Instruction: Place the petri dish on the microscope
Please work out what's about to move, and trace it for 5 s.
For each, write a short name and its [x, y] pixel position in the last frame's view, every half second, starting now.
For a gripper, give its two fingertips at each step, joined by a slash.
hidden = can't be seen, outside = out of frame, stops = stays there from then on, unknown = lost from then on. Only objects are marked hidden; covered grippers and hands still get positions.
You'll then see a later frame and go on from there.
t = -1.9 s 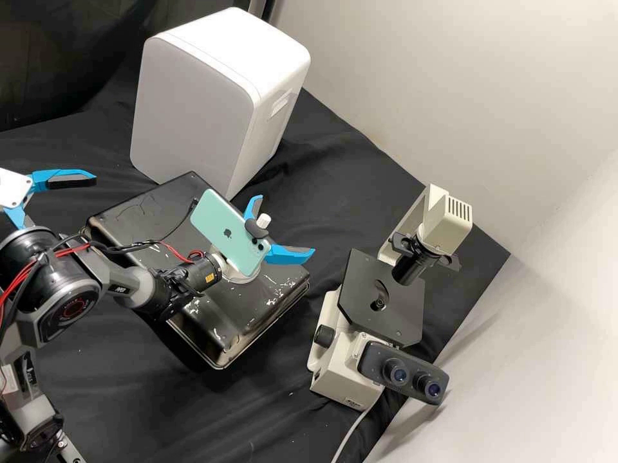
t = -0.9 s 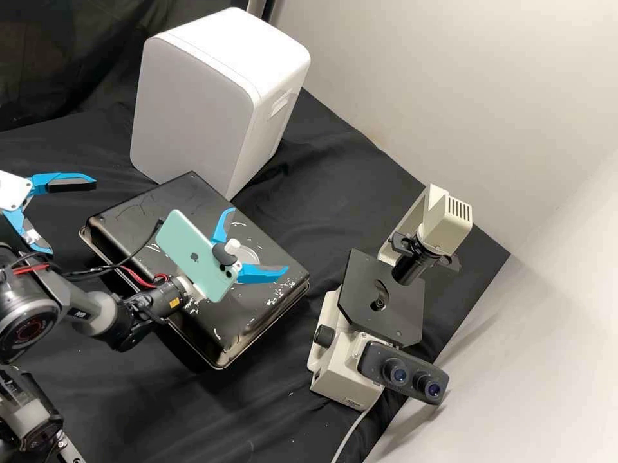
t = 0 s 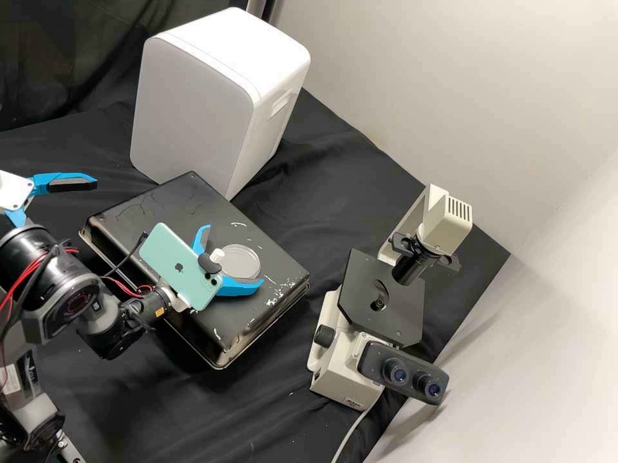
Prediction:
clear round petri dish: [238, 263] [238, 263] [238, 263] [239, 264] [243, 265] [248, 267] [250, 269] [251, 273] [252, 275] [253, 274] [259, 274]
right gripper: [210, 226]/[264, 281] [215, 228]/[268, 281] [220, 229]/[272, 282] [226, 232]/[274, 282] [234, 236]/[275, 280] [242, 239]/[275, 279] [244, 241]/[276, 280] [246, 245]/[278, 286] [247, 247]/[279, 289] [248, 245]/[280, 288] [256, 244]/[286, 288]

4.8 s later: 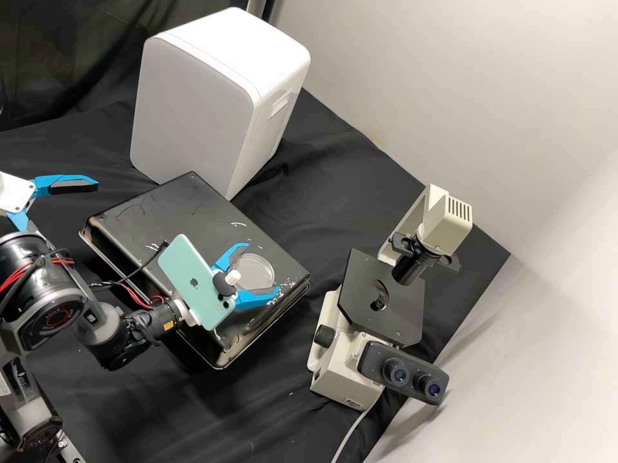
clear round petri dish: [253, 274] [271, 274] [289, 275] [310, 278] [331, 281] [343, 286] [347, 287] [351, 288] [361, 295] [370, 303] [370, 303]
left gripper: [99, 184]/[56, 253] [99, 184]/[57, 253] [99, 184]/[57, 253] [99, 186]/[59, 254] [100, 187]/[61, 256] [100, 188]/[63, 257] [101, 190]/[65, 259] [101, 192]/[67, 261] [102, 193]/[69, 263] stops
right gripper: [249, 244]/[280, 287] [268, 245]/[297, 290] [287, 246]/[315, 292] [309, 249]/[336, 296] [330, 252]/[357, 300] [343, 256]/[368, 304] [348, 257]/[372, 303] [352, 257]/[376, 303] [363, 265]/[386, 311] [373, 272]/[396, 319] [373, 271]/[396, 320]

